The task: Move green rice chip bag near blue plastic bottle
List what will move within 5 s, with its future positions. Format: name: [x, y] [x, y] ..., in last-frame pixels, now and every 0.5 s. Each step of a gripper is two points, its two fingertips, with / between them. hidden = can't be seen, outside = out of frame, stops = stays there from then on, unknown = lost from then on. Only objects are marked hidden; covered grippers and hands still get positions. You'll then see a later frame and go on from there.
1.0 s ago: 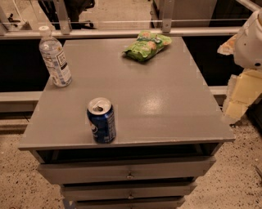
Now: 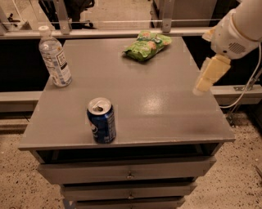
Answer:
green rice chip bag: [147, 46] [147, 46] [147, 46] [147, 46] [147, 46] [147, 46] [146, 44] [147, 42] [151, 41] [145, 41] [133, 43]
robot gripper with yellow fingers: [197, 93]/[203, 37] [183, 84]/[192, 36] [169, 76]/[181, 34] [156, 69]/[170, 34] [145, 64]/[160, 34] [133, 60]/[149, 34] [132, 54]/[146, 36] [137, 49]/[146, 38] [143, 43]/[149, 38] [140, 40]/[145, 35] [131, 44]/[134, 36]

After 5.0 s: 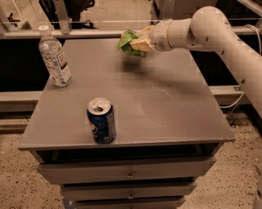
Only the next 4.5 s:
green rice chip bag: [133, 43] [126, 48] [122, 51] [111, 60] [100, 67] [95, 68] [93, 68] stops
robot gripper with yellow fingers: [131, 44]/[134, 36] [125, 50]/[129, 41] [122, 53]/[125, 43] [113, 64]/[115, 52] [103, 74]/[104, 62] [97, 79]/[97, 67] [94, 82]/[93, 69] [92, 86]/[91, 66] [94, 99]/[92, 56] [97, 99]/[93, 50]

